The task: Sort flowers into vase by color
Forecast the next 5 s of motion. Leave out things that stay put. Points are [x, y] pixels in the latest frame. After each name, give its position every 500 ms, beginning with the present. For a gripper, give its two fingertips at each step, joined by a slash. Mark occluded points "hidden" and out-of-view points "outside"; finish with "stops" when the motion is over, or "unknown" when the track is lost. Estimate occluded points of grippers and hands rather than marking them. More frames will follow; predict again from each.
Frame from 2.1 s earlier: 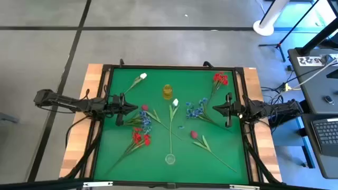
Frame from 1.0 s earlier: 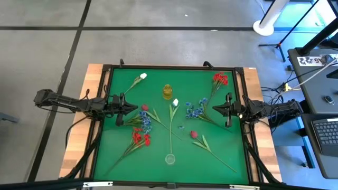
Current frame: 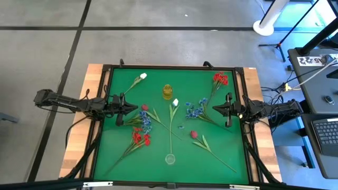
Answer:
robot's right gripper: [212, 108]/[212, 108] [212, 108]/[212, 108] [212, 108]/[212, 108] [212, 108]/[212, 108] [212, 108]/[212, 108] [212, 108]/[212, 108] [212, 108]/[212, 108] [212, 108]/[212, 108] [212, 108]/[212, 108] [215, 101]/[215, 101] [210, 103]/[210, 103]

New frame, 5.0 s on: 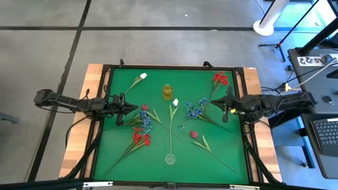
blue flower bunch: [202, 113] [202, 113] [202, 113] [202, 113] [202, 113] [200, 110] [195, 100] [191, 120] [186, 136] [179, 140] [172, 144]
robot's right gripper: [210, 103]/[210, 103] [213, 112]/[213, 111] [213, 119]/[216, 114] [211, 122]/[214, 117] [213, 122]/[214, 119] [208, 118]/[208, 117] [199, 113]/[199, 112] [191, 130]/[191, 130] [178, 145]/[178, 145] [175, 147]/[175, 147] [170, 151]/[169, 151]

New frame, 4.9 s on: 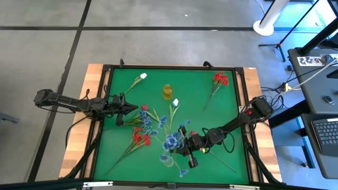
blue flower bunch: [172, 144] [173, 146] [170, 148] [160, 151] [161, 156] [160, 159] stops
robot's left gripper: [138, 108]/[138, 108] [138, 108]/[138, 108] [138, 108]/[138, 108] [138, 108]/[138, 108] [138, 108]/[138, 108] [138, 108]/[138, 108] [138, 107]/[138, 107] [138, 103]/[138, 104] [133, 92]/[135, 94] [131, 87]/[135, 90] [129, 87]/[132, 89]
robot's right gripper: [170, 151]/[170, 151] [172, 147]/[172, 146] [168, 156]/[168, 155] [165, 156]/[164, 154] [168, 156]/[166, 148] [179, 139]/[179, 130] [183, 128]/[184, 121] [183, 120]/[184, 114] [186, 116]/[188, 110] [194, 108]/[196, 102] [194, 107]/[194, 102]

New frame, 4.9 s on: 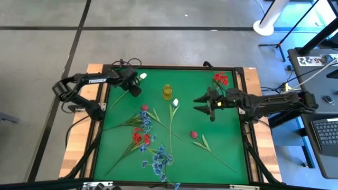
white tulip: [131, 88] [131, 88] [131, 88] [142, 91] [154, 95] [165, 98] [170, 100] [173, 102] [176, 103] [179, 105] [183, 116]
robot's left gripper: [130, 88]/[134, 90] [128, 89]/[132, 92] [131, 91]/[131, 91] [144, 81]/[144, 81] [150, 104]/[150, 104] [167, 102]/[167, 102] [169, 106]/[169, 106] [171, 107]/[171, 107] [169, 103]/[169, 105] [150, 93]/[151, 98] [144, 97]/[144, 102]
robot's right gripper: [194, 108]/[193, 102] [205, 106]/[202, 100] [203, 106]/[201, 101] [202, 100]/[201, 95] [195, 101]/[194, 95] [182, 108]/[180, 101] [171, 105]/[170, 98] [170, 106]/[169, 102] [169, 104]/[169, 103] [178, 108]/[178, 108] [187, 131]/[187, 130]

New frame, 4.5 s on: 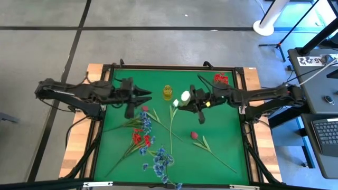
white tulip: [179, 105] [183, 116] [187, 127] [189, 136] [184, 141] [183, 144] [179, 149] stops
robot's left gripper: [150, 93]/[151, 98] [144, 97]/[144, 102] [144, 98]/[144, 102] [143, 93]/[144, 97] [143, 96]/[144, 99] [143, 94]/[144, 98] [143, 94]/[144, 98] [145, 100]/[146, 104] [145, 104]/[146, 108] [144, 107]/[145, 110] [137, 116]/[138, 119]
robot's right gripper: [178, 108]/[178, 108] [187, 131]/[187, 130] [184, 138]/[184, 138] [185, 139]/[185, 139] [180, 144]/[179, 143] [181, 146]/[177, 139] [185, 151]/[177, 139] [193, 135]/[188, 121] [193, 115]/[193, 105] [201, 101]/[208, 97] [202, 101]/[209, 97]

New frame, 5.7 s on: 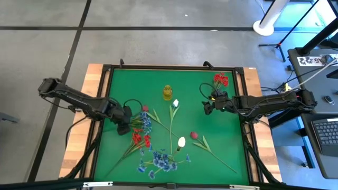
blue flower bunch: [135, 122] [135, 122] [134, 119] [140, 111] [153, 104] [165, 96] [172, 95] [172, 96] [175, 96] [191, 96] [206, 100]
robot's left gripper: [125, 122]/[126, 126] [123, 120]/[126, 127] [124, 120]/[126, 124] [129, 114]/[129, 115] [146, 105]/[146, 105] [164, 101]/[164, 101] [171, 104]/[170, 104] [171, 105]/[170, 106] [168, 101]/[168, 105] [151, 97]/[150, 104] [144, 102]/[143, 108]
robot's right gripper: [202, 102]/[209, 97] [202, 102]/[208, 97] [202, 102]/[208, 97] [202, 102]/[208, 97] [194, 102]/[198, 96] [188, 103]/[187, 93] [173, 103]/[172, 93] [170, 101]/[170, 96] [171, 98]/[171, 98] [190, 90]/[190, 90] [201, 117]/[201, 117]

